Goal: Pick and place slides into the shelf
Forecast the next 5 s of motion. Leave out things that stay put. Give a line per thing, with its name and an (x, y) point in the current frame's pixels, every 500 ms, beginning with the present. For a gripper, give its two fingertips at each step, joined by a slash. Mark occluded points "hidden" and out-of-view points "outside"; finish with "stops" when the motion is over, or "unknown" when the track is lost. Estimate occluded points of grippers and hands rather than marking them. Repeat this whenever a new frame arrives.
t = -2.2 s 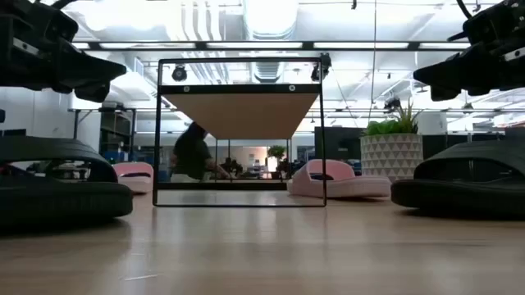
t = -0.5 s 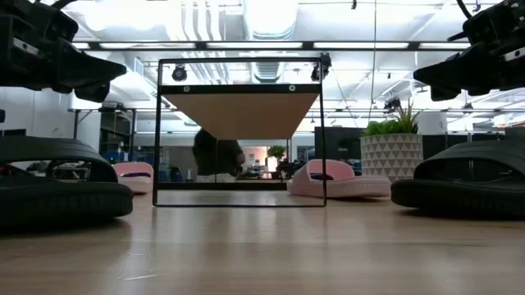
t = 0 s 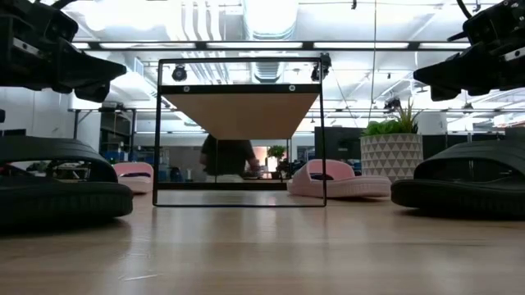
robot's left gripper: (121, 76)/(121, 76) (121, 76)/(121, 76) (121, 76)/(121, 76) (121, 76)/(121, 76) (122, 75)/(122, 75) (122, 70)/(122, 70) (135, 44)/(127, 37) (144, 32)/(133, 22) (142, 22)/(132, 11) stops
robot's right gripper: (415, 76)/(415, 76) (415, 76)/(415, 76) (415, 76)/(415, 76) (415, 76)/(415, 76) (415, 76)/(415, 76) (414, 41)/(414, 41) (398, 22)/(394, 27) (364, 63)/(359, 61) (353, 129)/(349, 120) (341, 163)/(338, 152) (336, 171)/(335, 162)

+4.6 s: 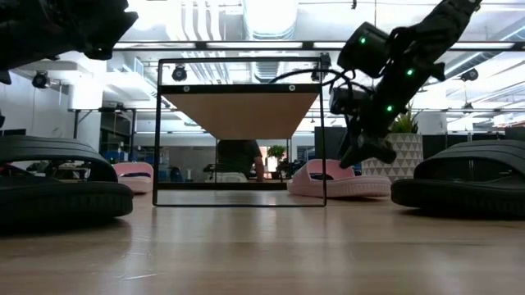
pink slide sandal: (338, 181) (343, 177) (348, 173) (360, 99) (344, 32) (309, 7) (299, 8) (303, 9) (300, 9) (299, 8) (295, 14)
robot's left gripper: (141, 21)/(132, 12) (141, 21)/(132, 12) (141, 18)/(132, 9) (142, 20)/(135, 16) (146, 14)/(141, 22) (199, 2)/(194, 10) (218, 14)/(216, 24) (216, 19)/(215, 30) (232, 3)/(231, 14) (241, 14)/(241, 20) (237, 24)/(237, 25)
robot's right gripper: (340, 166)/(338, 156) (336, 171)/(335, 163) (341, 161)/(341, 161) (352, 96)/(352, 96) (331, 11)/(331, 11) (286, 17)/(286, 17) (284, 14)/(284, 14) (288, 15)/(288, 15) (287, 13)/(287, 14) (286, 13)/(286, 13) (289, 17)/(288, 18)

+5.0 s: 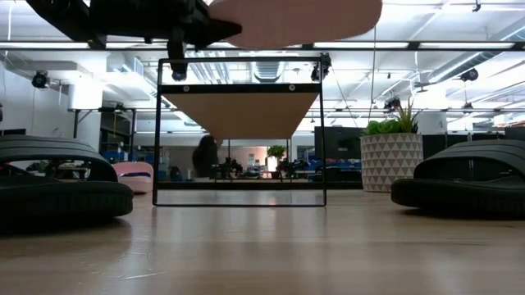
pink slide sandal: (295, 14) (293, 21) (291, 24) (287, 29) (286, 43) (277, 64) (265, 89) hidden (258, 114) hidden hidden
robot's left gripper: (237, 24)/(237, 25) (234, 27)/(234, 28) (234, 27)/(234, 28) (233, 29)/(234, 33) (208, 20)/(207, 22) (201, 13)/(197, 13) outside outside outside outside outside
robot's right gripper: (289, 17)/(288, 18) (290, 10)/(283, 6) outside (270, 1)/(269, 1) (272, 23)/(272, 23) (259, 38)/(259, 38) (243, 68)/(243, 68) (235, 93)/(235, 93) (236, 100)/(236, 100) (237, 104)/(235, 102) (241, 108)/(236, 102)

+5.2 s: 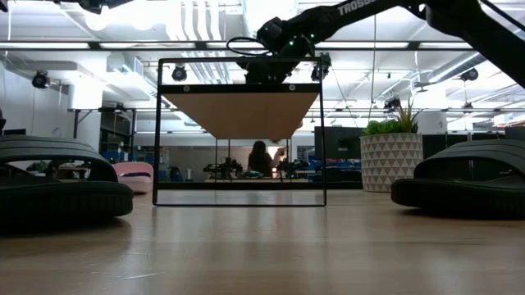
pink slide sandal: (128, 179) (128, 179) (128, 179) (128, 179) (128, 179) (128, 179) (128, 179) (127, 179) (121, 150) (130, 94) (156, 56)
robot's left gripper: (155, 2)/outside (156, 8)/(159, 4) (161, 9)/(169, 9) (172, 51)/(178, 56) (139, 91)/(141, 100) (133, 133)/(131, 141) (129, 160)/(127, 169) (120, 168)/(119, 175) (115, 154)/(115, 154) (127, 95)/(127, 95) (150, 70)/(150, 70)
robot's right gripper: (247, 110)/(241, 103) (261, 82)/(257, 77) (269, 32)/(268, 32) (275, 39)/(275, 41) (280, 44)/(279, 45) (281, 45)/(279, 46) (281, 45)/(280, 46) (281, 45)/(280, 46) (280, 45)/(280, 46) (280, 45)/(279, 45) outside

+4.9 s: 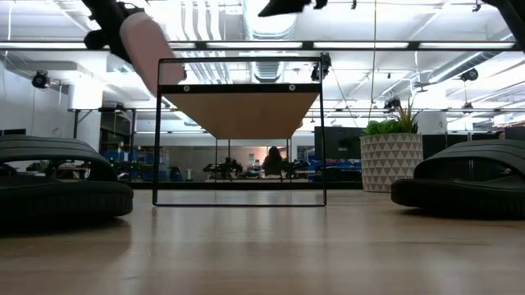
pink slide sandal: (152, 55) (171, 59) (202, 41) (221, 37) (224, 32) (225, 25) (222, 29) (228, 17) (231, 9) (234, 8) (244, 5)
robot's left gripper: (145, 71)/(145, 71) (165, 79)/(165, 79) (198, 60)/(198, 60) (217, 56)/(217, 56) (219, 50)/(219, 50) (225, 40)/(225, 40) (226, 42)/(226, 42) (232, 30)/(232, 30) (236, 24)/(236, 24) (238, 21)/(238, 21) (234, 6)/(237, 2)
robot's right gripper: (263, 12)/(260, 12) outside outside outside (226, 7)/outside (228, 6)/outside (245, 7)/outside (246, 10)/outside (241, 5)/outside outside outside

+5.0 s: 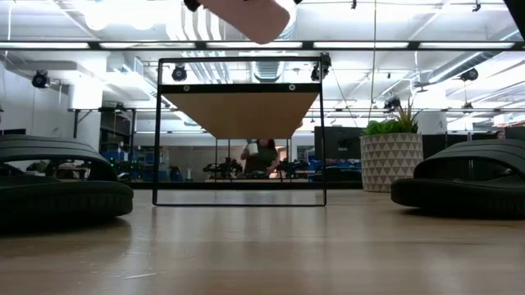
pink slide sandal: (244, 5) (253, 3) hidden hidden hidden hidden hidden hidden (225, 3) (246, 12) (251, 17)
robot's left gripper: (234, 6)/(237, 2) outside outside outside outside outside outside outside outside (210, 18)/(210, 20) (215, 25)/(215, 26)

